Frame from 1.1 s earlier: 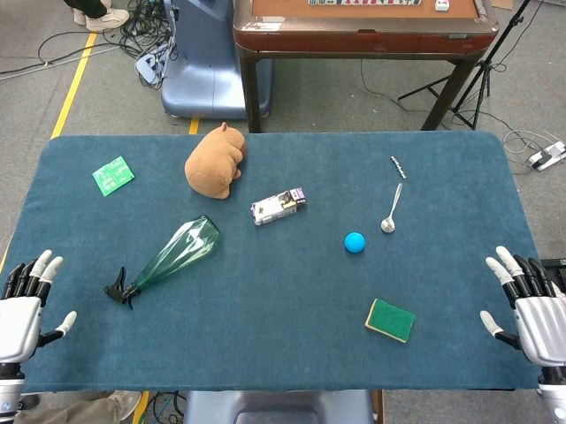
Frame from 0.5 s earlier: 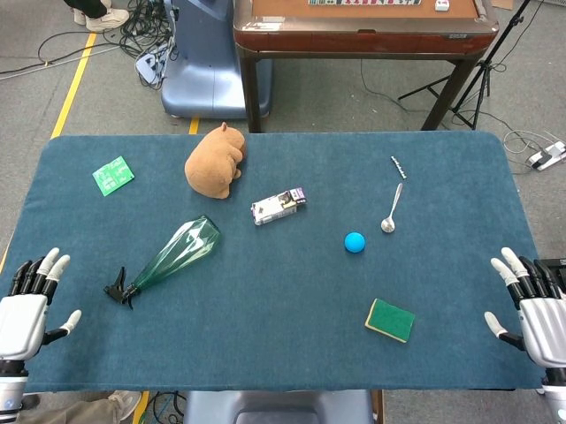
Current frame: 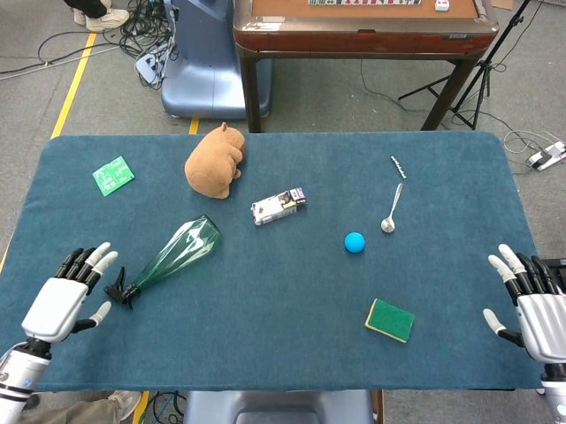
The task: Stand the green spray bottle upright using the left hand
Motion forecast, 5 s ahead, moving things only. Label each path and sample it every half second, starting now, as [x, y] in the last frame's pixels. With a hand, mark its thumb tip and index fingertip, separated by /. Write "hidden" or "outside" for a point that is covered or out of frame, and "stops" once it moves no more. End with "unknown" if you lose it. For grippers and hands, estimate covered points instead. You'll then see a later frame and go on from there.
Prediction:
green spray bottle: [171, 257] [171, 257] [171, 257] [171, 257] [174, 269] [164, 263] [157, 260] [160, 261] [156, 258] [150, 253] [149, 252]
left robot hand: [109, 304]/[116, 254] [158, 294]/[179, 254] [189, 293]/[214, 261] [206, 284]/[224, 253] [194, 259]/[202, 228] [166, 239]/[167, 211] [146, 229]/[146, 206] [153, 222]/[158, 209] [147, 222]/[149, 211] [133, 234]/[132, 215] [143, 255]/[151, 228]

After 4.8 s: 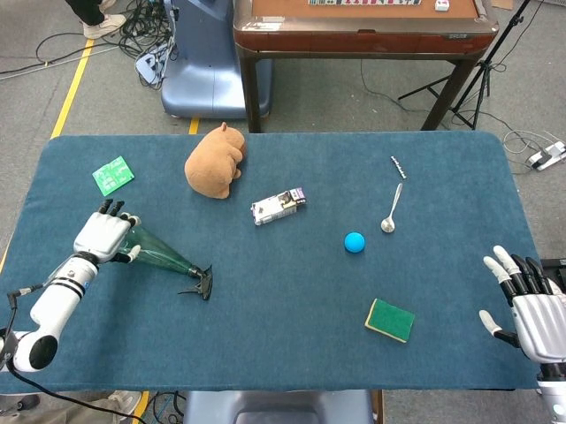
green spray bottle: [149, 252] [149, 252] [149, 252] [151, 250] [175, 239] [191, 225] [192, 222] [185, 224] stops
left robot hand: [139, 247]/[139, 221] [149, 268]/[168, 238] [164, 263]/[177, 243] [166, 262]/[178, 242] [181, 254]/[191, 225] [193, 235]/[185, 200] [192, 231]/[179, 197] [187, 238]/[183, 196] [177, 244]/[169, 196] [150, 251]/[140, 201] [126, 255]/[119, 206]

